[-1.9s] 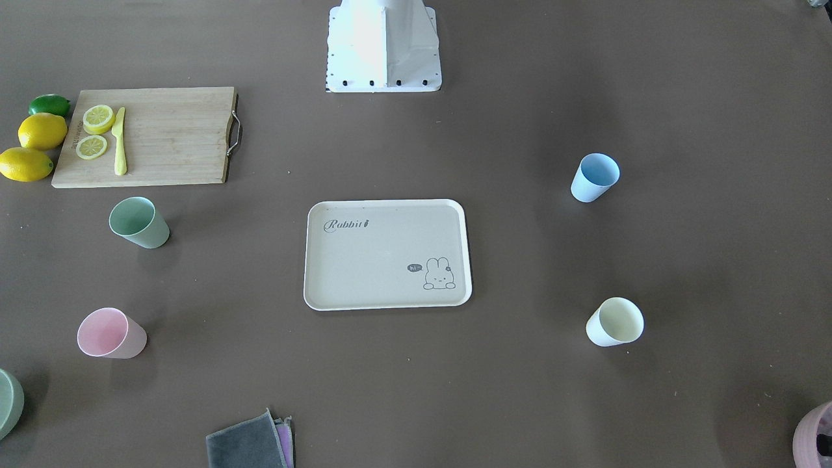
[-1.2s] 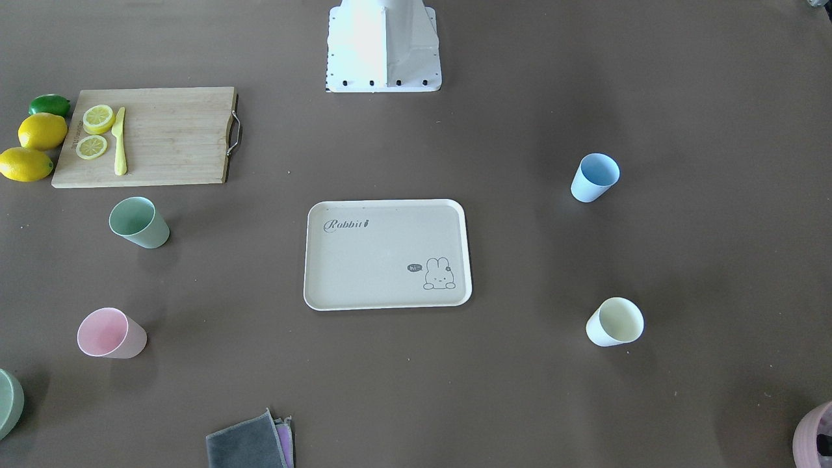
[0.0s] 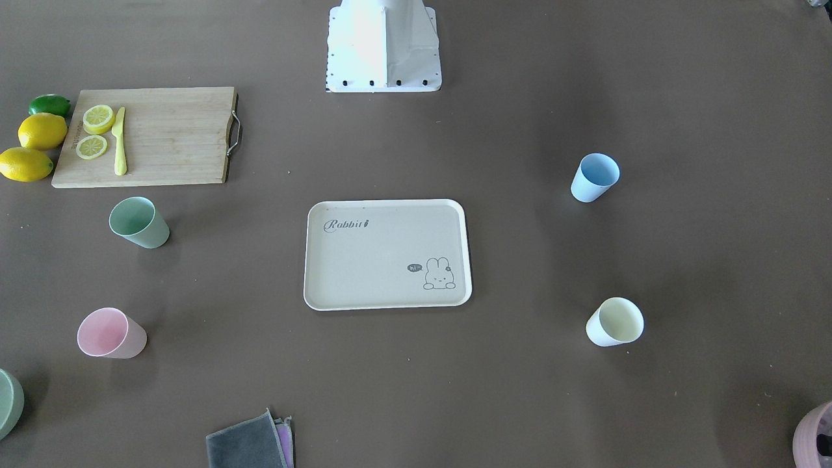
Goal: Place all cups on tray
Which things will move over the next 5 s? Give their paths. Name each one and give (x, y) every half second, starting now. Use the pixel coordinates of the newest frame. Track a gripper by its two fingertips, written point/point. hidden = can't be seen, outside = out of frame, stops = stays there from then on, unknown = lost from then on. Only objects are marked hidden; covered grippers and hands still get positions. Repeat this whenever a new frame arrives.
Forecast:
blue cup: (594, 177) (594, 177) (594, 177) (594, 177) (594, 177) (594, 177) (594, 177) (594, 177) (594, 177) (594, 177) (569, 180)
robot's left gripper: outside outside outside outside outside outside/(825, 121) (768, 151)/(723, 148) (686, 164)/(644, 161) (652, 177)/(613, 174) (636, 179)/(603, 177) (605, 177)/(601, 177)
robot's right gripper: outside outside outside outside outside outside outside outside (14, 191)/outside (26, 193)/outside (46, 202)/outside

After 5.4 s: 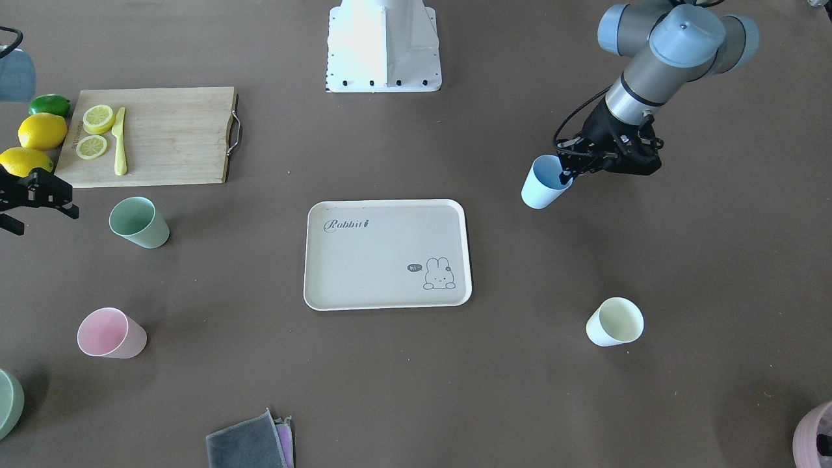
blue cup: (546, 182) (472, 202) (457, 209) (449, 215) stops
green cup: (139, 222) (139, 222) (138, 221) (137, 220) (184, 217) (254, 214) (312, 212) (322, 218) (329, 222) stops
robot's left gripper: (565, 183)/(564, 183) (489, 201)/(488, 201) (464, 207)/(463, 207) (462, 211)/(459, 211) (506, 196)/(461, 198) (596, 184)/(544, 181) (680, 198)/(626, 195) (689, 208)/(635, 207) (703, 239)/(650, 241) (691, 298)/(639, 301) (671, 312)/(625, 315)
robot's right gripper: (74, 214)/(23, 230) (116, 214)/(68, 228) (131, 215)/(88, 227) (123, 222)/(108, 227) (124, 228)/(123, 228) (199, 233)/(198, 233) (301, 210)/(299, 210) (316, 213)/(312, 213) (321, 215)/(289, 218) (247, 245)/(190, 252) (206, 258)/(147, 263)

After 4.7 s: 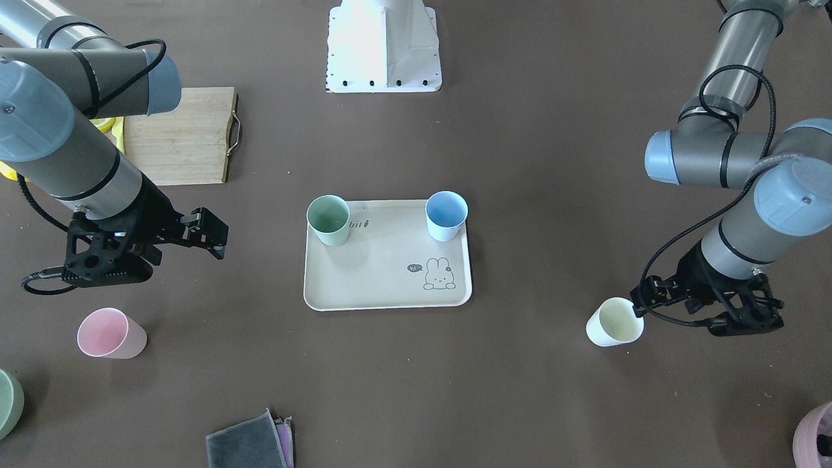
cream cup: (615, 322) (604, 321) (593, 320) (517, 304) (474, 290) (455, 278) (436, 266) stops
pink cup: (112, 334) (112, 334) (112, 334) (112, 334) (112, 334) (112, 334) (112, 334) (111, 329) (166, 310) (235, 288) (287, 271)
robot's left gripper: (685, 310)/(636, 313) (661, 313)/(618, 315) (627, 317)/(612, 317) (542, 311)/(541, 311) (464, 272)/(463, 272) (455, 262)/(447, 262) (475, 246)/(430, 246) (499, 238)/(448, 239) (527, 223)/(475, 223) (612, 212)/(559, 209) (741, 200)/(686, 193)
robot's right gripper: (219, 254)/(161, 260) (202, 258)/(143, 264) (190, 263)/(131, 267) (122, 287)/(59, 291) (65, 307)/(1, 310) (66, 317)/(4, 318) (91, 321)/(34, 322) (102, 318)/(63, 320) (98, 321)/(93, 321) (156, 315)/(153, 315) (292, 259)/(290, 259)

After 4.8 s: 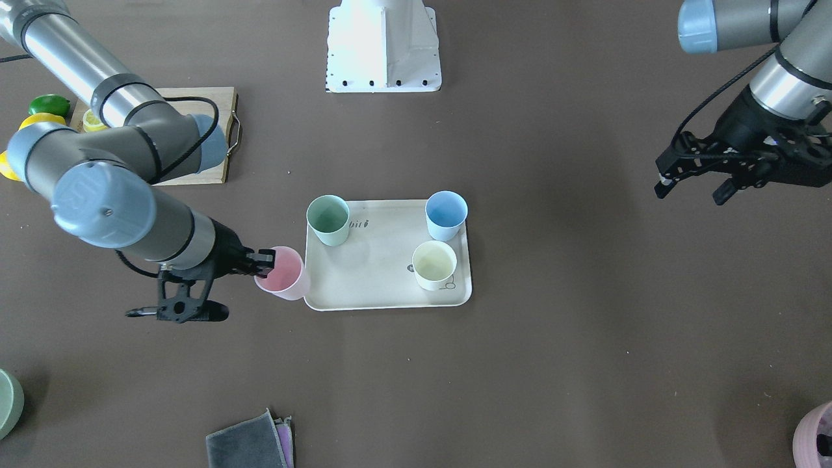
pink cup: (282, 273) (299, 267) (316, 262) (333, 256) stops
robot's left gripper: (711, 202)/(656, 195) (764, 198)/(707, 190) (764, 197)/(708, 189) (775, 194)/(718, 186) outside/(818, 157) outside stops
robot's right gripper: (260, 274)/(258, 274) (315, 249)/(313, 249) (324, 252)/(312, 253) (277, 273)/(228, 276) (95, 249)/(39, 259) outside outside outside outside outside outside

